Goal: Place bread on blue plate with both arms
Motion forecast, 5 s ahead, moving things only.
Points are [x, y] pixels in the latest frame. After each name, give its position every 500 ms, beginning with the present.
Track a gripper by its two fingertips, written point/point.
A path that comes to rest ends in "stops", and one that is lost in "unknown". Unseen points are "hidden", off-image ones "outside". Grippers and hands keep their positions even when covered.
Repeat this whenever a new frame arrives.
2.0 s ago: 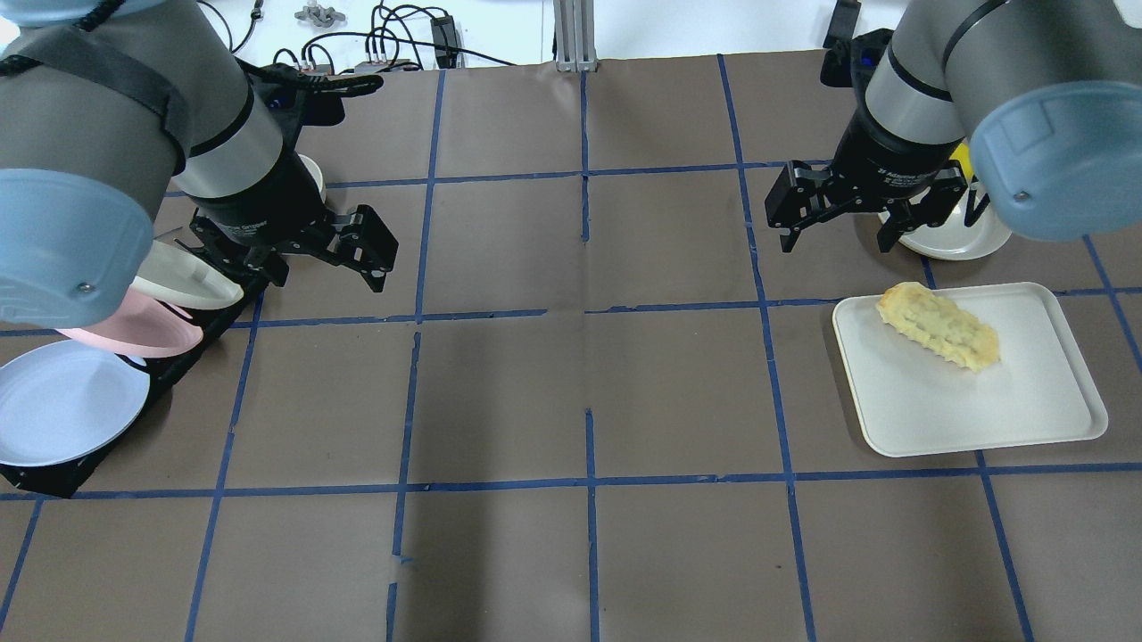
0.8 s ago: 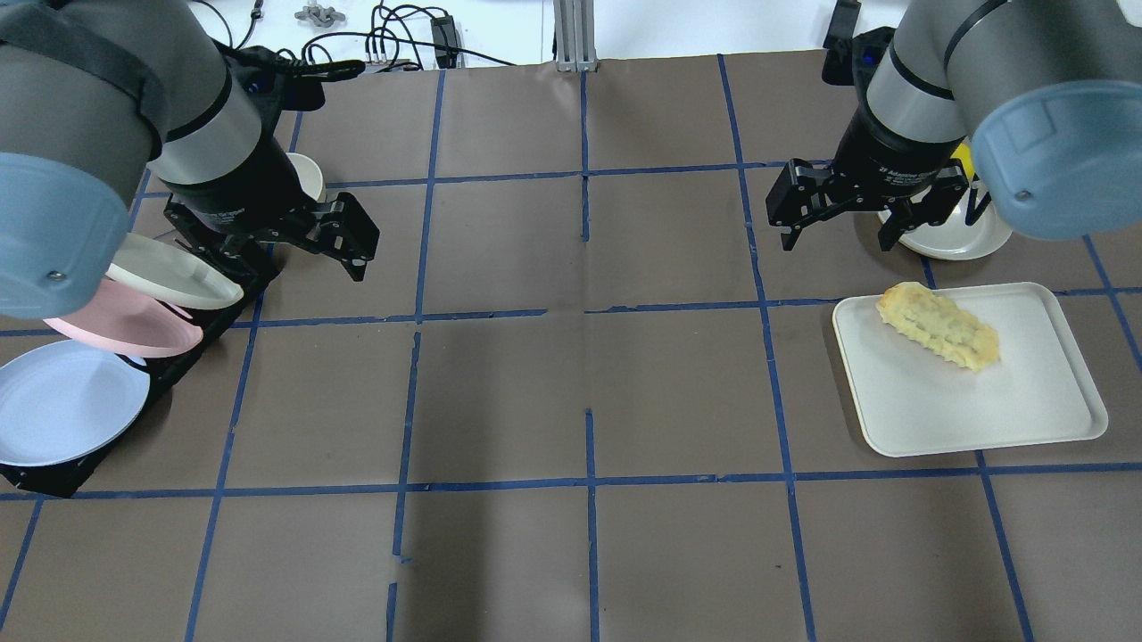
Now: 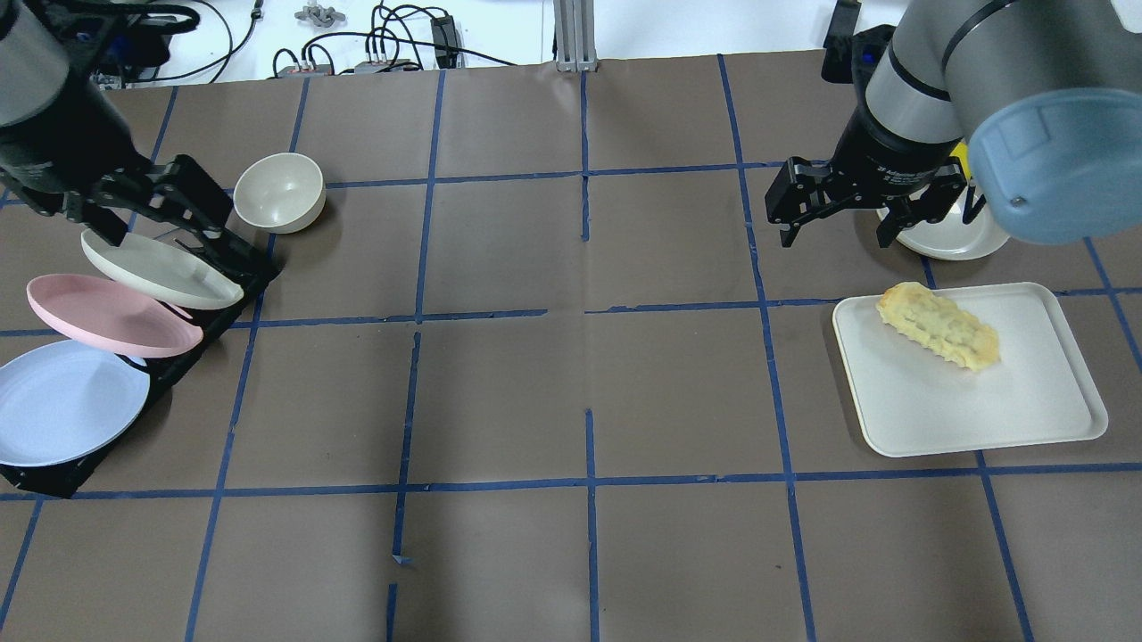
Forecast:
robot's left gripper: [124, 244]/[220, 253] outside/[58, 274] outside outside outside outside outside outside/[11, 393] outside/[11, 396] outside/[4, 396] outside

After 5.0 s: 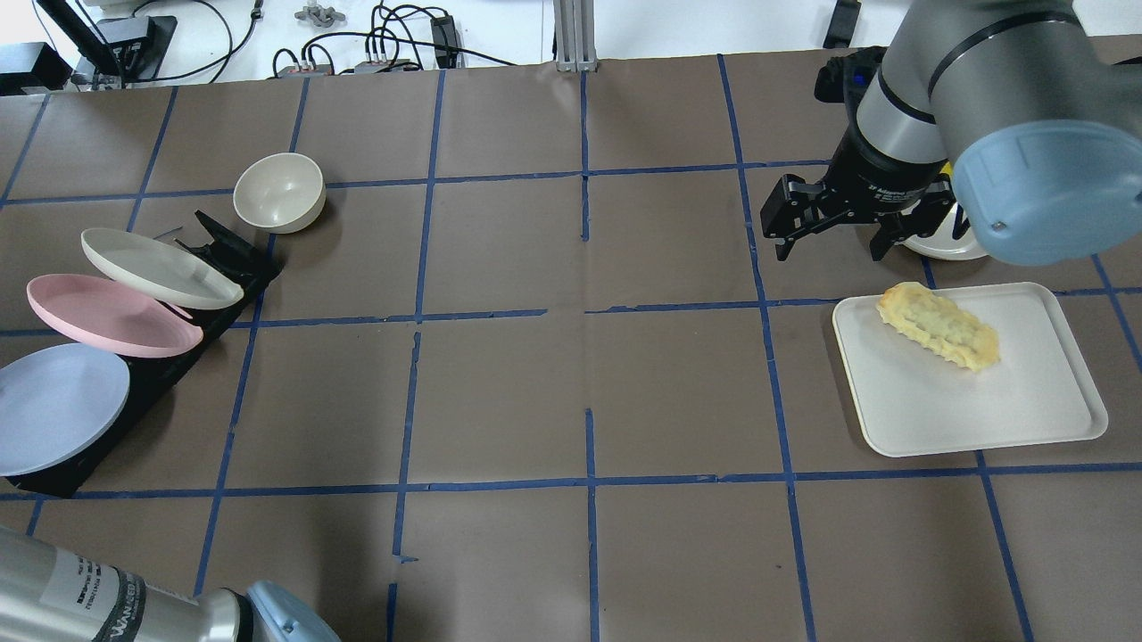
blue plate: [45, 410] [29, 405] [13, 400] [0, 381] [86, 300] [251, 247] [366, 248] [453, 273] [540, 297] [577, 311] [578, 312]
robot's left gripper: outside outside outside outside outside [196, 227]/[199, 226] [380, 222]/[383, 221] [485, 253]/[488, 253] [511, 296]/[514, 296] [497, 288]/[525, 284] [406, 247]/[475, 241]

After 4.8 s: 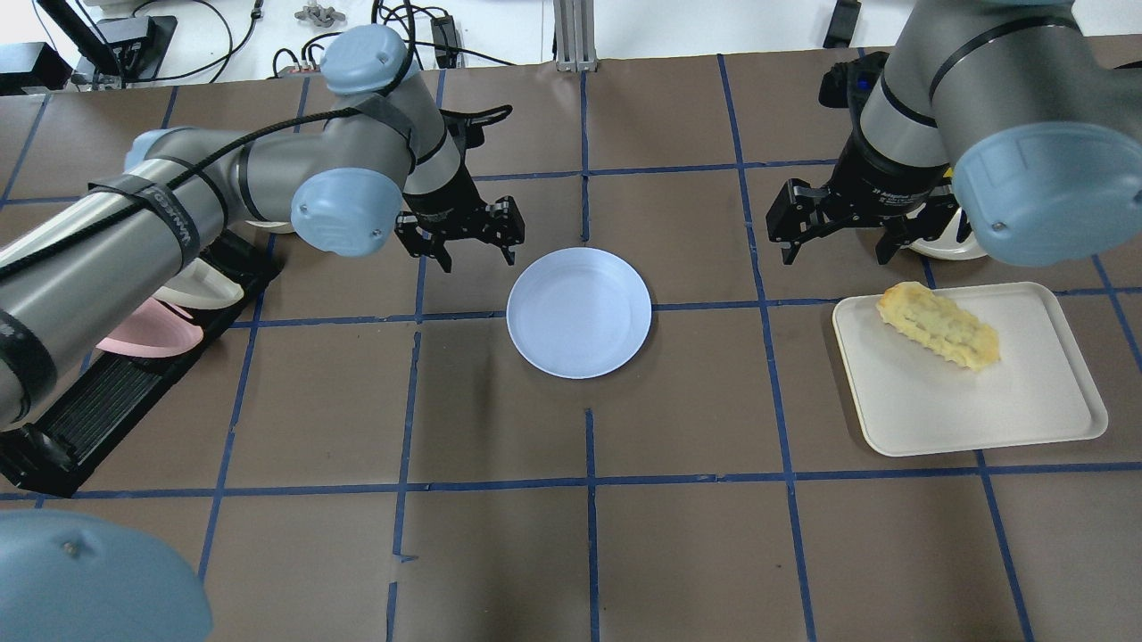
yellow bread: [939, 326] [939, 326] [939, 326] [939, 326] [940, 326] [942, 325] [945, 325] [952, 319] [964, 308] [921, 290] [759, 221]
robot's left gripper: [460, 271]/[511, 264] [354, 227]/[431, 224] [306, 240]/[391, 243] [309, 252]/[394, 254] [312, 256]/[397, 258] [316, 258]/[400, 260] stops
robot's right gripper: [790, 255]/[877, 255] [801, 259]/[886, 262] [832, 263]/[918, 269] [891, 277]/[974, 283] [917, 293]/[987, 272] [919, 320]/[972, 286] [931, 333]/[973, 298] [949, 323]/[962, 313] [971, 308]/[976, 304] [879, 271]/[885, 268] [758, 215]/[765, 214]

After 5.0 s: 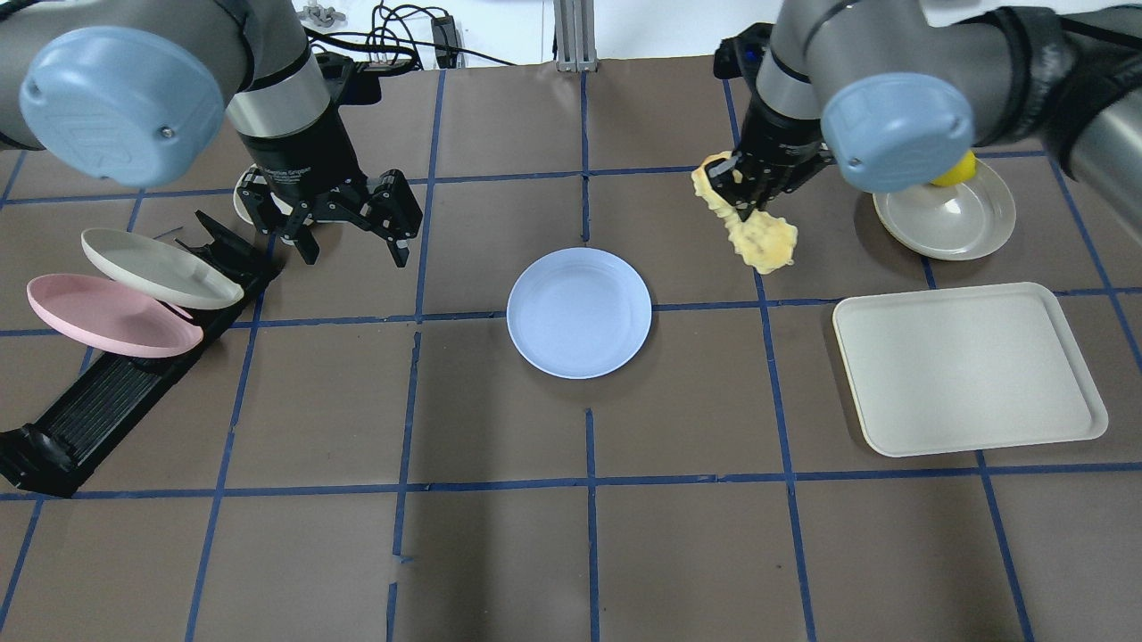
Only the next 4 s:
yellow bread: [746, 216] [672, 236] [626, 265] [601, 300] stops
robot's right gripper: [747, 214]/[753, 213] [648, 227]/[654, 226] [603, 251]/[610, 251] [594, 284]/[606, 282] [589, 286]/[624, 280] [628, 209]/[700, 201] [753, 138]/[837, 132] [782, 166]/[870, 162] [783, 180]/[873, 178]

